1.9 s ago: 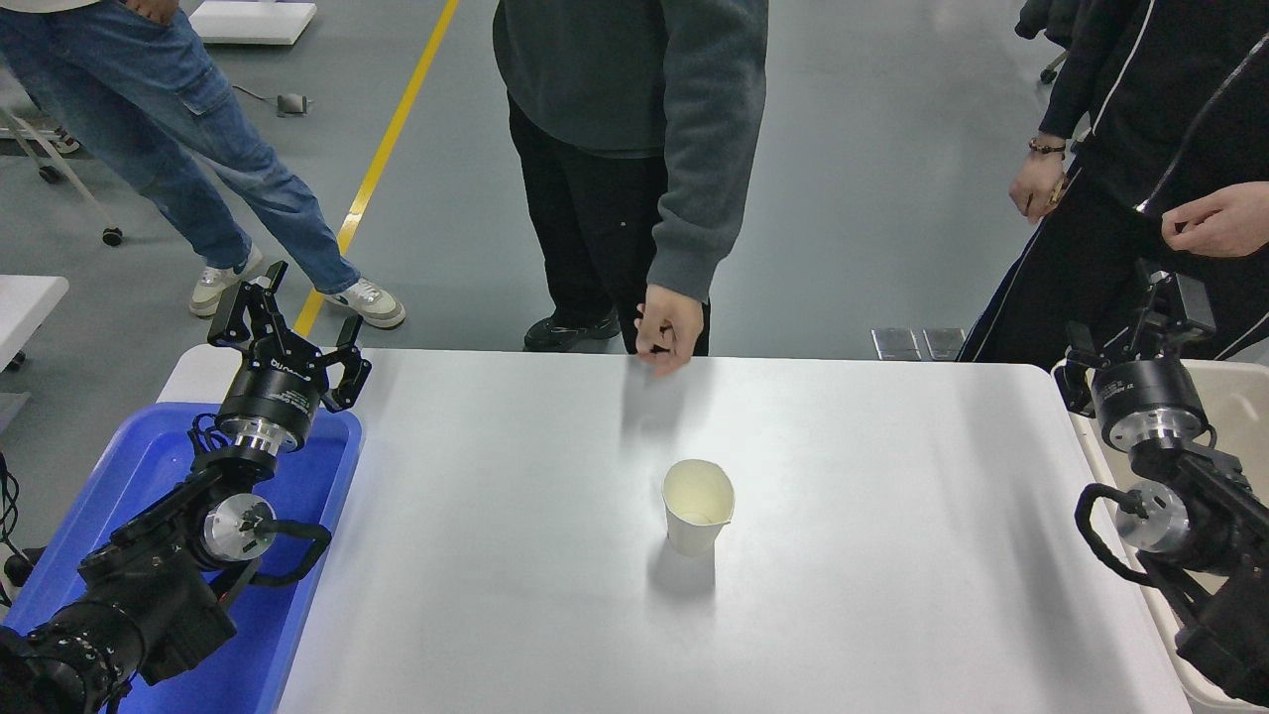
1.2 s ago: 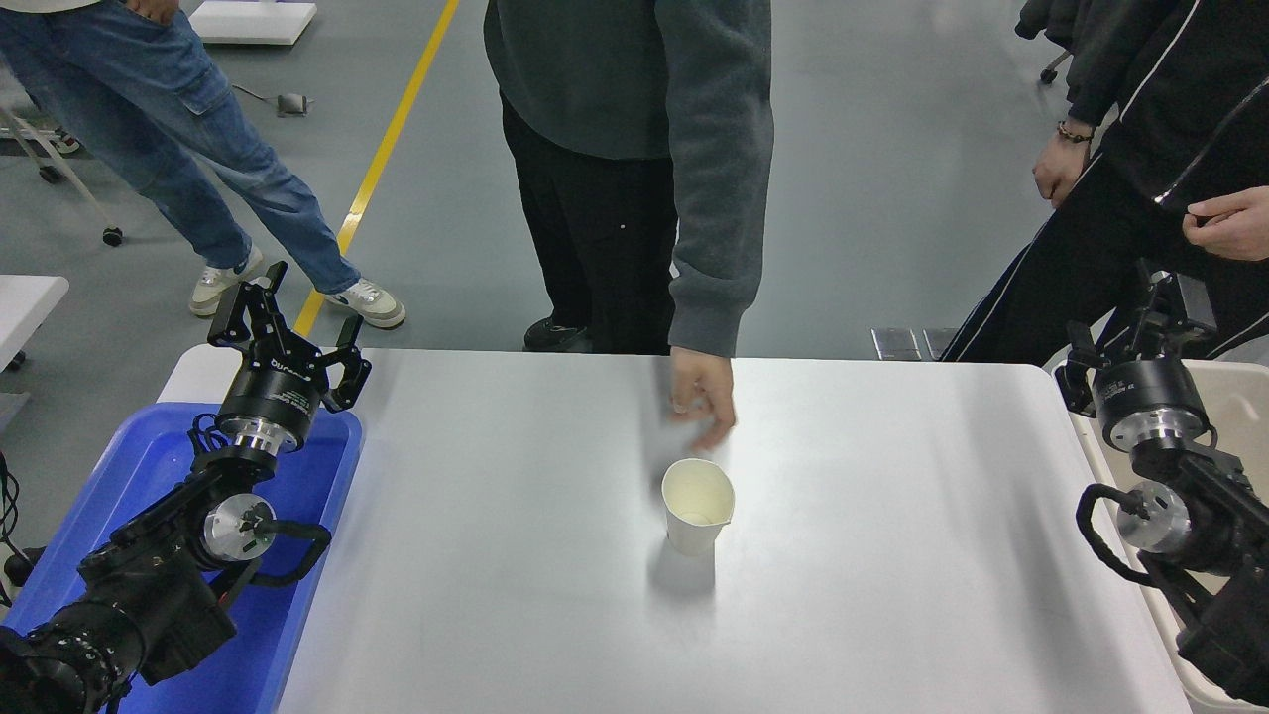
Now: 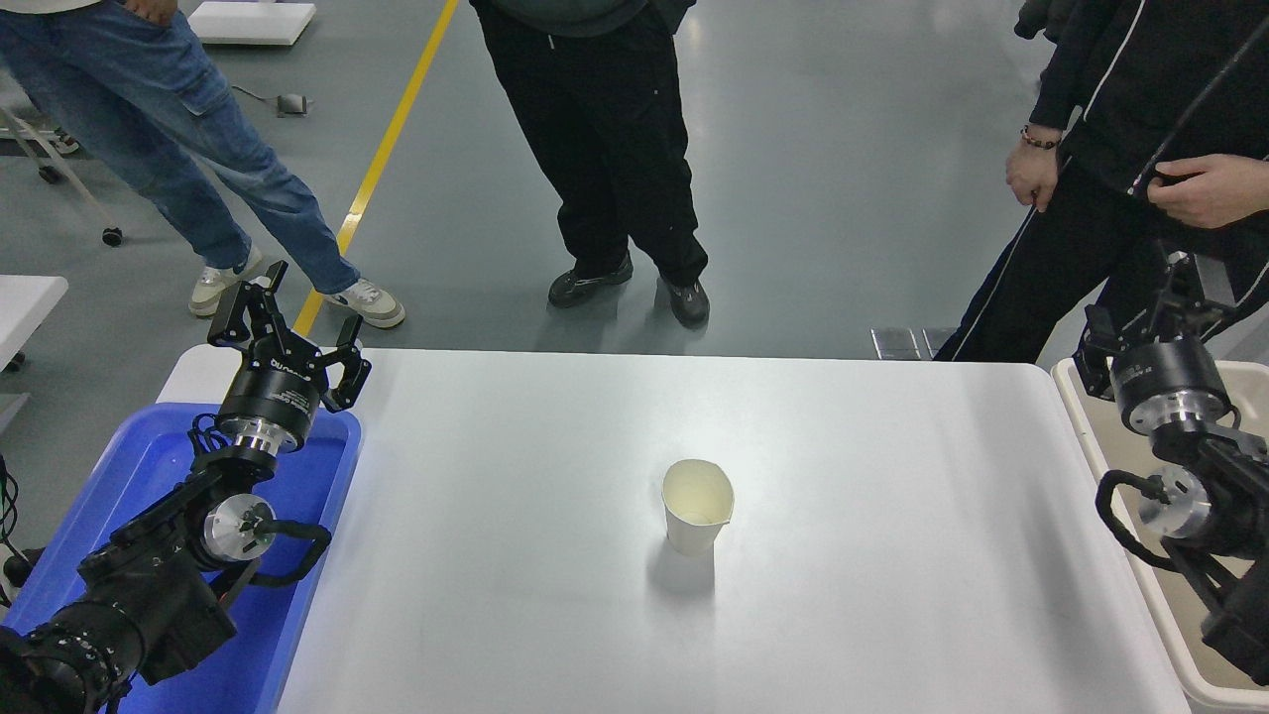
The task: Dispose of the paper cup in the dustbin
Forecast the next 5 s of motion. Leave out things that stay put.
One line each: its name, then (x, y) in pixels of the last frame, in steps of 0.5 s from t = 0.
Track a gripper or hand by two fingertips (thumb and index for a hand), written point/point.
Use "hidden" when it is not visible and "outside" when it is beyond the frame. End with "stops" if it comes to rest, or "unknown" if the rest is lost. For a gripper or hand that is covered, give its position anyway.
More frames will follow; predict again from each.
left hand of person in black jacket: (1039, 210)/(1027, 204) (1043, 208)/(1029, 202) (1055, 173)/(1044, 167) outside outside outside outside outside outside outside outside
right hand of person in black jacket: (1156, 167)/(1150, 190) (1158, 206)/(1160, 228) outside outside outside outside outside outside outside outside outside
hand of person in jeans: (135, 8)/(159, 22) (137, 8)/(161, 22) (138, 8)/(162, 22) (139, 8)/(163, 22) (56, 6)/(51, 20) outside outside outside (274, 0)/(264, 9) (296, 2)/(286, 12) (298, 2)/(287, 11)
robot's right gripper: (1169, 231)/(1103, 292) (1059, 204)/(1046, 270) (904, 245)/(949, 278) (771, 365)/(829, 350) (725, 421)/(793, 414) (722, 471)/(793, 466) (716, 470)/(787, 474) (697, 480)/(765, 489) (702, 493)/(769, 501) (707, 510)/(763, 513) (736, 517)/(736, 517)

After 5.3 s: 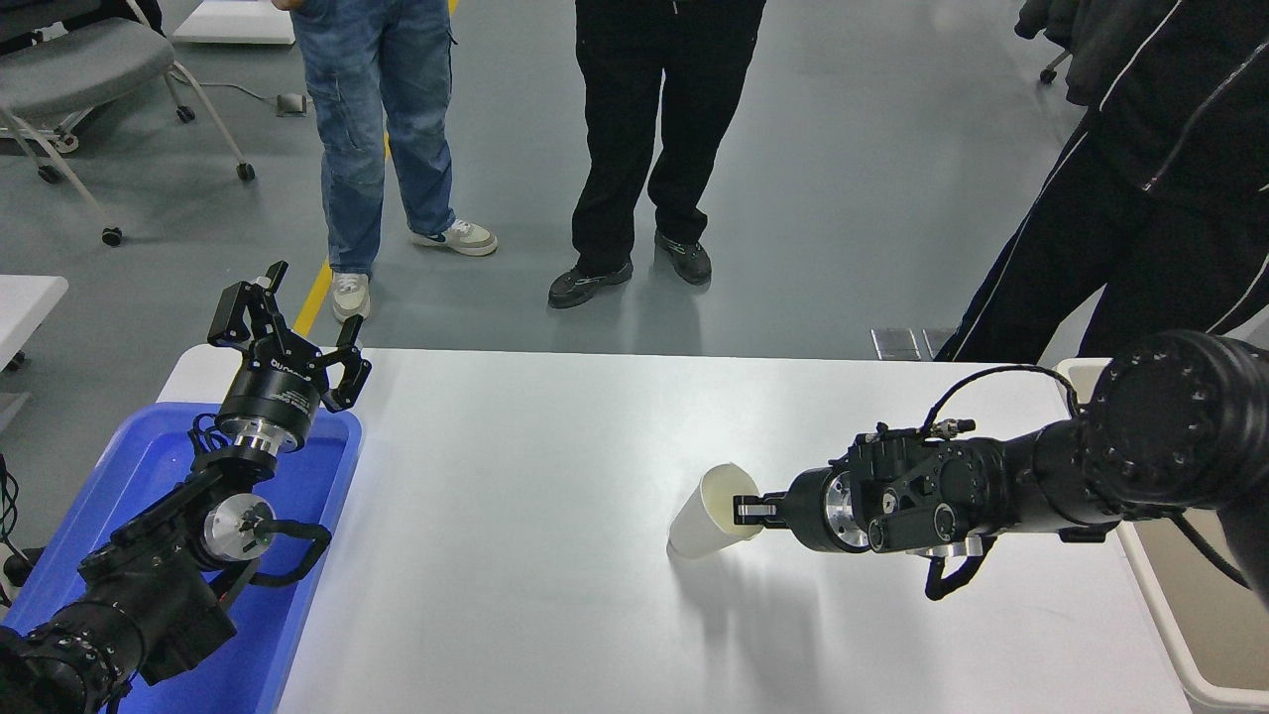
white paper cup: (714, 510) (687, 458) (699, 344) (754, 229) (924, 151) (1157, 207) hidden hidden (1245, 508) (1239, 520) hidden
hand of person in jeans: (299, 2)/(288, 10) (297, 2)/(286, 10) (295, 2)/(283, 10) (295, 2)/(283, 10) (294, 2)/(282, 8) outside outside outside outside (193, 21)/(198, 63) outside
robot's right gripper: (734, 513)/(734, 513) (693, 478)/(693, 478) (722, 346)/(722, 346) (787, 228)/(787, 228) (968, 152)/(968, 152) (1264, 214)/(1264, 214) outside outside (1264, 537)/(1264, 537) (1247, 502)/outside (1244, 364)/(1255, 442)

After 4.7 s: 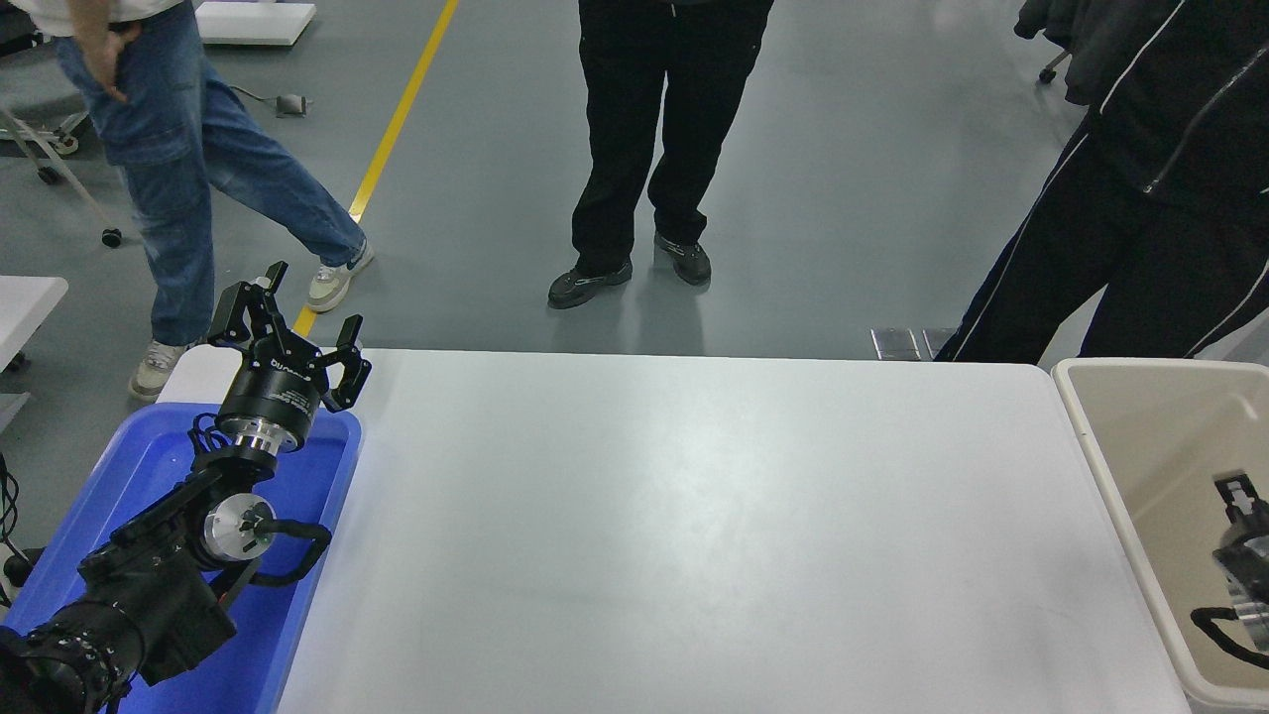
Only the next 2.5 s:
robot's right gripper: (1235, 474)/outside (1262, 234)/(1240, 316) outside/(1188, 105) (1267, 81)/(1161, 150) (1210, 189)/(1117, 244) (1161, 255)/(1077, 303)

